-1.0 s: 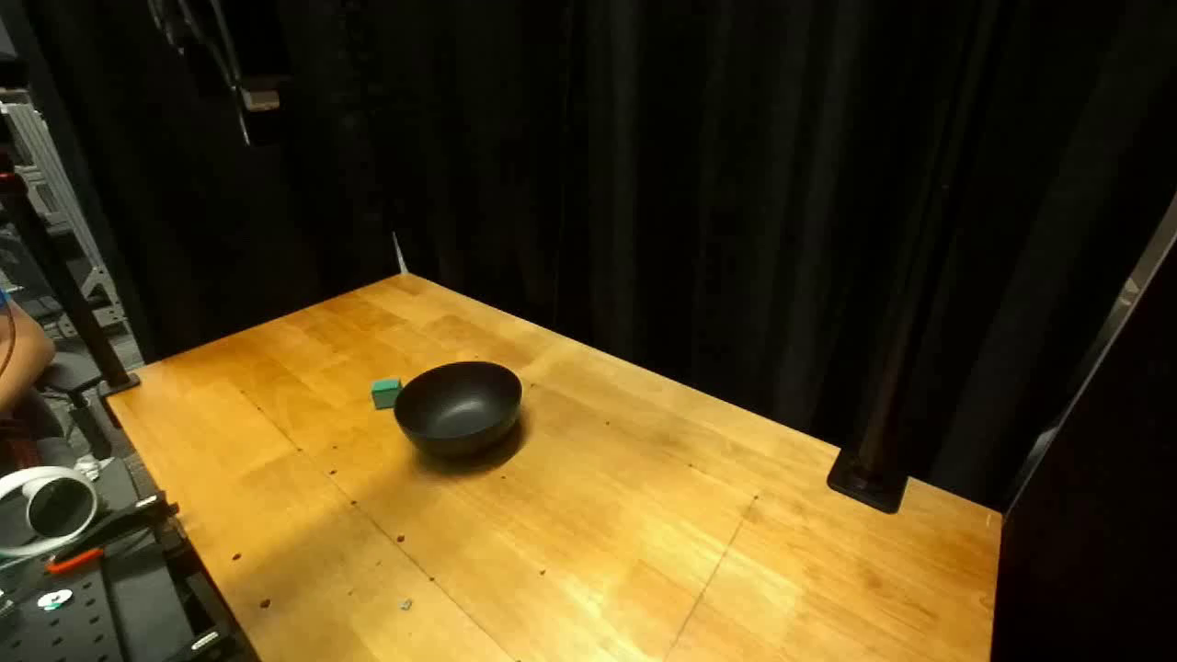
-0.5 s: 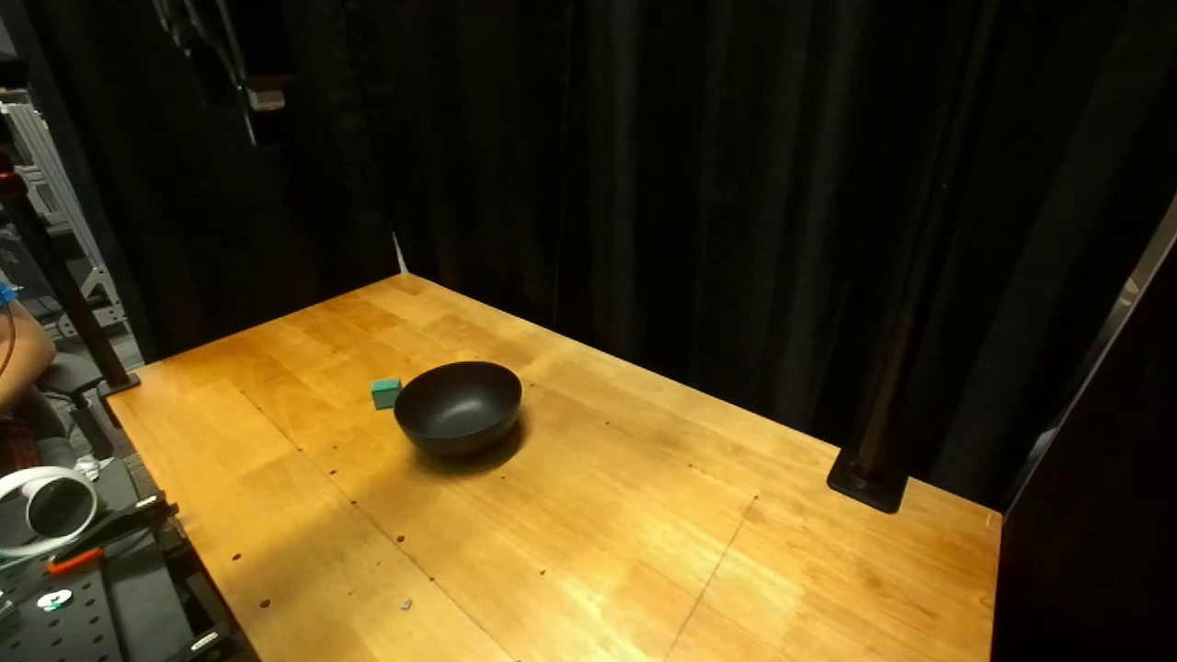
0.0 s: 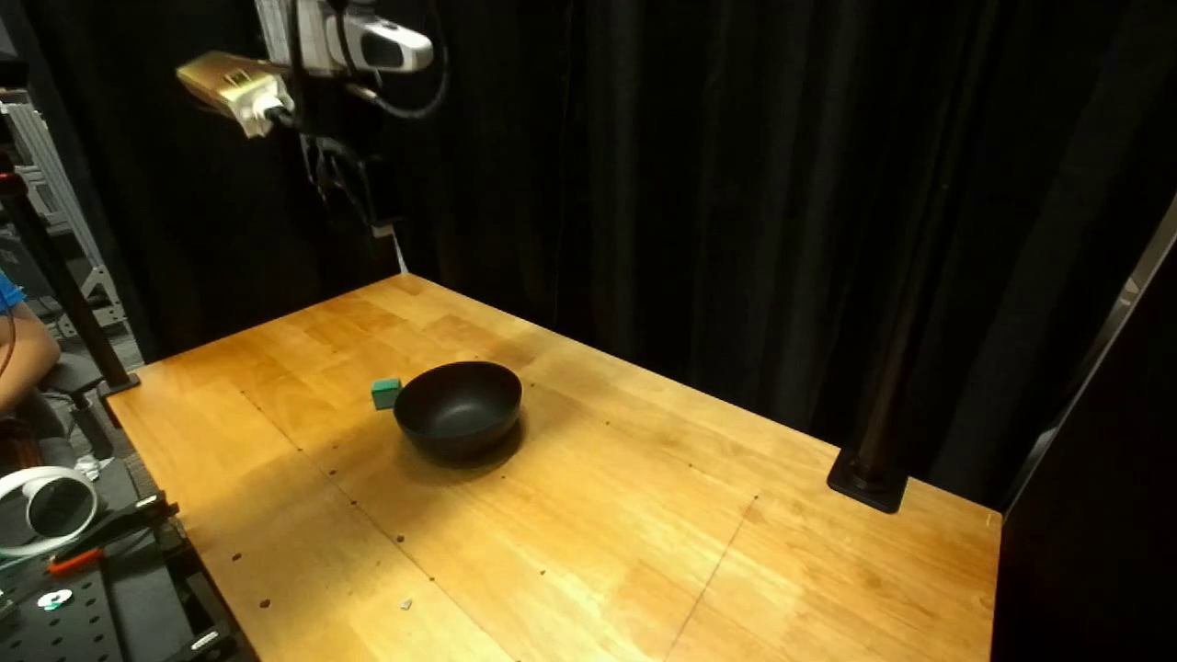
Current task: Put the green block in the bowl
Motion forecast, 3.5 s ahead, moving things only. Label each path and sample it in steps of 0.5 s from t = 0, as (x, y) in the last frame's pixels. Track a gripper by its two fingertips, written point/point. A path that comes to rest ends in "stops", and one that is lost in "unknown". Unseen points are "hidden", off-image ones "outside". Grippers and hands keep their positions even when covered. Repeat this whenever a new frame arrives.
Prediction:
green block: (386, 393) (386, 393) (386, 393) (386, 393) (386, 393) (383, 393) (381, 378) (394, 336)
gripper: (384, 255)/(345, 230) (388, 329)/(352, 305) (388, 364)/(351, 341) (383, 394)/(348, 370) (392, 401)/(359, 377) (393, 402)/(371, 385) (381, 394)/(370, 385) (416, 338)/(406, 329)

